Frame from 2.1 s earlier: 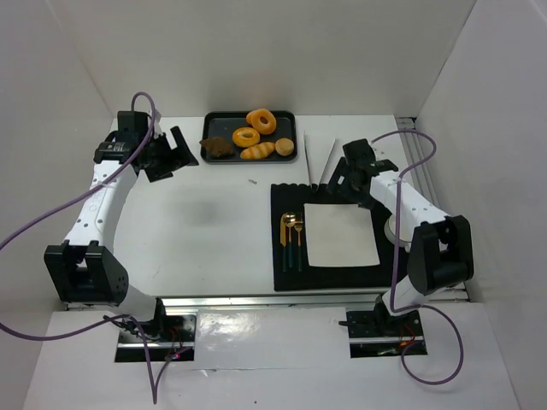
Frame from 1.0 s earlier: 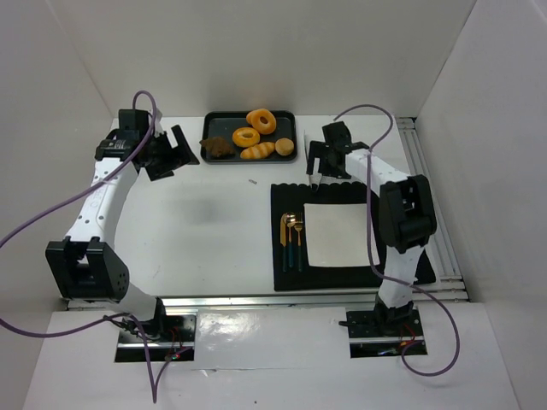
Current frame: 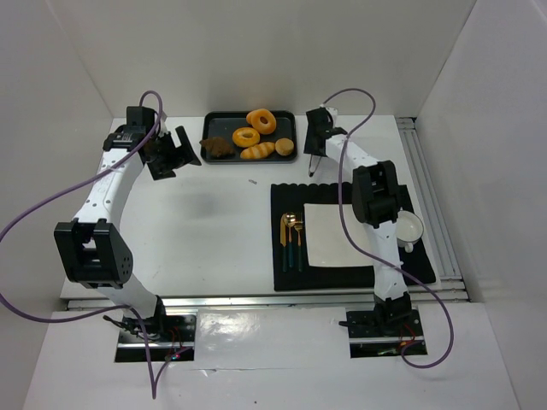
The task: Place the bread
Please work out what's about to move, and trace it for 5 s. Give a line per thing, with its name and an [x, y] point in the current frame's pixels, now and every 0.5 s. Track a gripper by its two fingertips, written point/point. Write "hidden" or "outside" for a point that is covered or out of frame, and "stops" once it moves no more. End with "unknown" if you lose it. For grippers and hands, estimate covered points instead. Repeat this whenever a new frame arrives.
metal tongs: [318, 149] [323, 140] [324, 152] [325, 147] [324, 127] [299, 121] [294, 126] [290, 129] [287, 132] [286, 135] [301, 121]
orange bagel: [263, 121] [263, 121] [263, 121] [263, 121] [263, 121] [263, 121] [263, 121] [263, 121] [262, 121] [262, 122] [274, 100]
robot's right gripper: [312, 151]/[326, 154] [317, 146]/[332, 147] [315, 150]/[339, 152] [319, 154]/[332, 156] [318, 127]/[324, 128] [290, 124]/[301, 125] [287, 129]/[298, 131] [285, 135]/[298, 137] [280, 136]/[292, 138] [282, 140]/[287, 141] [298, 122]/[303, 123]

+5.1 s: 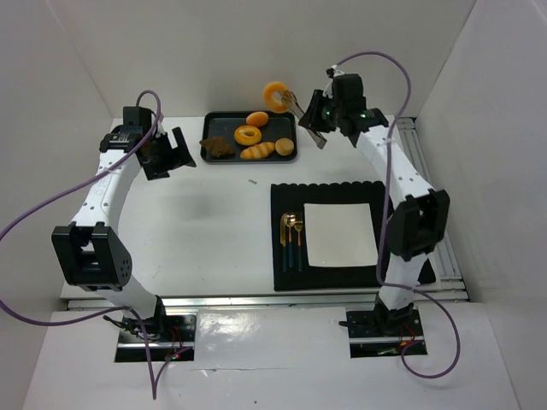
metal tongs: [303, 119] [351, 200] [367, 233] [367, 213] [317, 164] [279, 130] [275, 130] [273, 132] [271, 135] [272, 132] [295, 150]
orange bagel: [276, 97] [329, 179] [356, 219] [362, 225] stops
orange oval bun: [257, 119] [257, 119] [257, 119] [257, 119] [257, 119] [257, 119] [257, 119] [257, 119] [255, 117] [253, 112] [272, 125]
robot's right gripper: [300, 123]/[306, 124] [349, 216]/[355, 218] [363, 239]/[376, 248] [361, 213]/[377, 222] [298, 133]/[312, 136] [275, 132]/[285, 136] [269, 131]/[280, 135] [269, 134]/[280, 139] [265, 136]/[274, 141] [267, 140]/[272, 142] [280, 137]/[286, 139]

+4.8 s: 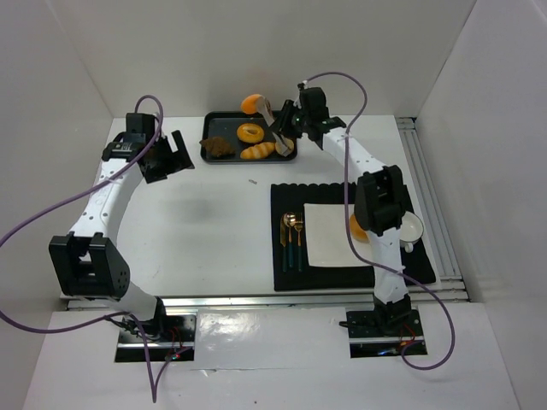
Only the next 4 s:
metal tongs: [273, 125] [324, 185] [353, 239] [353, 243] [353, 221] [332, 157] [324, 150] stops
orange oval bun: [252, 104] [300, 155] [334, 211] [338, 222] stops
robot's right gripper: [269, 130]/[275, 132] [321, 182]/[328, 184] [348, 243]/[355, 247] [346, 246]/[362, 254] [348, 221]/[364, 229] [328, 158]/[344, 164] [316, 151]/[334, 156] [324, 126]/[347, 136] [350, 155]/[375, 167]

